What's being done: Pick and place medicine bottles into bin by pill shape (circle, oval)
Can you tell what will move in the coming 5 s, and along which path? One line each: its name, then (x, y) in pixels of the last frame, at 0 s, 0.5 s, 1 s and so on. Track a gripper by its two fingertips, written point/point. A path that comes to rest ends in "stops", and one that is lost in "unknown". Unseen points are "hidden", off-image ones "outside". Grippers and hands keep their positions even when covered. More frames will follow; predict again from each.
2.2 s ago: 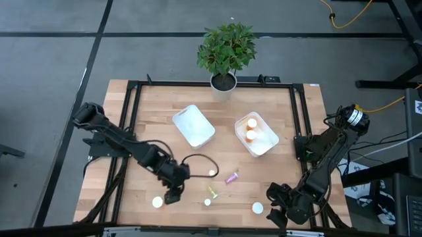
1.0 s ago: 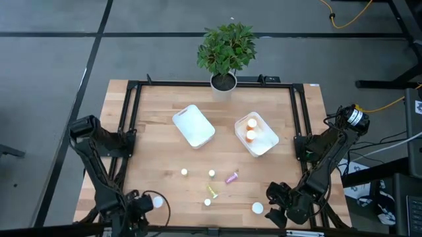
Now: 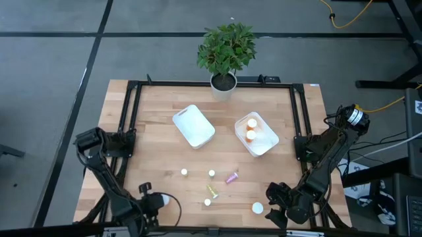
orange pill bottle with white cap: (164, 201) (185, 196) (201, 192) (210, 191) (219, 190) stops
small pale yellow vial: (185, 173) (185, 173) (185, 172) (188, 167) (191, 163) stops
slim yellow vial: (212, 192) (212, 192) (212, 192) (218, 190) (224, 187) (226, 185) stops
robot's left gripper: (161, 202)/(162, 206) (181, 197)/(181, 200) (198, 194)/(198, 196) (208, 189)/(209, 191) (215, 189)/(215, 192) (216, 188)/(216, 190) (213, 186)/(213, 188) stops
robot's right gripper: (266, 217)/(269, 204) (266, 218)/(270, 205) (267, 218)/(270, 205) (268, 219)/(271, 205) (268, 219)/(271, 205) (268, 219)/(271, 205) (269, 215)/(273, 201) (267, 219)/(274, 205) (261, 219)/(269, 206) (253, 213)/(262, 201) (253, 210)/(261, 201)

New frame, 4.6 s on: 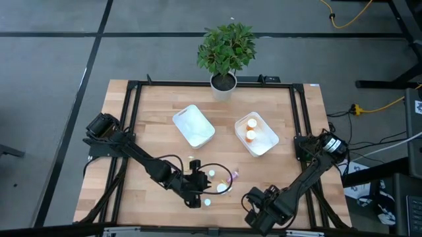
robot's left gripper: (211, 184)/(211, 186) (211, 184)/(211, 186) (211, 184)/(211, 186) (211, 184)/(211, 186) (211, 183)/(211, 186) (211, 183)/(211, 186) (211, 183)/(211, 186) (211, 183)/(211, 186) (211, 183)/(211, 186) (211, 183)/(211, 186) (201, 184)/(201, 187)
robot's right gripper: (253, 212)/(262, 200) (253, 208)/(260, 200) (248, 174)/(253, 165) (252, 145)/(258, 136) (264, 146)/(270, 140) (258, 145)/(264, 139) (257, 145)/(263, 139) (254, 143)/(260, 136) (247, 163)/(253, 155) (240, 191)/(241, 181) (234, 197)/(234, 186)

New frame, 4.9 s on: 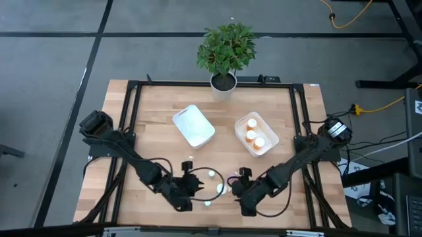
robot's left gripper: (204, 185)/(204, 187) (193, 189)/(193, 191) stops
robot's right gripper: (235, 200)/(234, 188) (230, 195)/(229, 184) (227, 196)/(226, 184) (224, 194)/(222, 183) (224, 194)/(222, 183) (223, 196)/(221, 182) (219, 196)/(217, 181) (218, 195)/(217, 180) (219, 192)/(219, 182) (237, 159)/(240, 150) (257, 143)/(264, 136)

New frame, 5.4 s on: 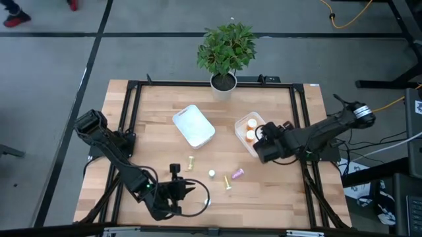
robot's left gripper: (195, 185)/(195, 187) (195, 184)/(195, 187) (195, 184)/(195, 187) (195, 184)/(195, 187) (195, 185)/(195, 187) (195, 185)/(195, 187) (195, 185)/(196, 187) (205, 184)/(206, 186) (214, 171)/(214, 174) (212, 167)/(212, 178) (209, 170)/(208, 180)
robot's right gripper: (263, 136)/(270, 131) (255, 134)/(262, 129) (255, 134)/(263, 129) (255, 132)/(262, 128) (254, 132)/(263, 127) (250, 133)/(259, 127) (248, 160)/(254, 151) (252, 181)/(256, 172) (255, 185)/(258, 175) stops

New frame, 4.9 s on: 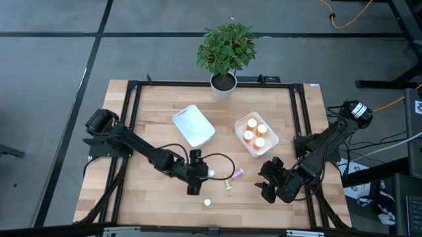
small green vial: (212, 174) (212, 174) hidden hidden hidden hidden (191, 225) (191, 225) (191, 225) hidden (202, 215)
small teal vial: (207, 202) (207, 202) (207, 202) (207, 203) (205, 210) (203, 217) (202, 221) stops
robot's left gripper: (208, 169)/(208, 179) (211, 167)/(211, 178) (213, 168)/(213, 178) (216, 171)/(216, 175) (212, 160)/(212, 160) (210, 158)/(210, 161) (200, 179)/(200, 184) (183, 219)/(182, 224) outside (192, 233)/outside (196, 210)/(196, 215)

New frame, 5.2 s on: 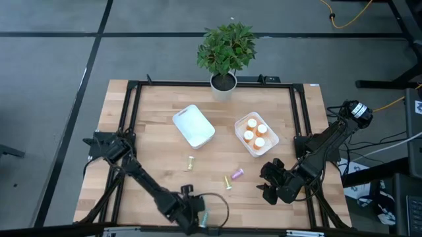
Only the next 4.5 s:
small green vial: (202, 215) (217, 194) stops
robot's left gripper: (200, 204)/(200, 209) (210, 180)/(211, 184) (206, 166)/(207, 171) (193, 157)/(195, 161) (187, 154)/(193, 160) (188, 155)/(196, 162) (188, 157)/(196, 163) (190, 158)/(194, 161) (195, 159)/(197, 161) (191, 124)/(194, 126)

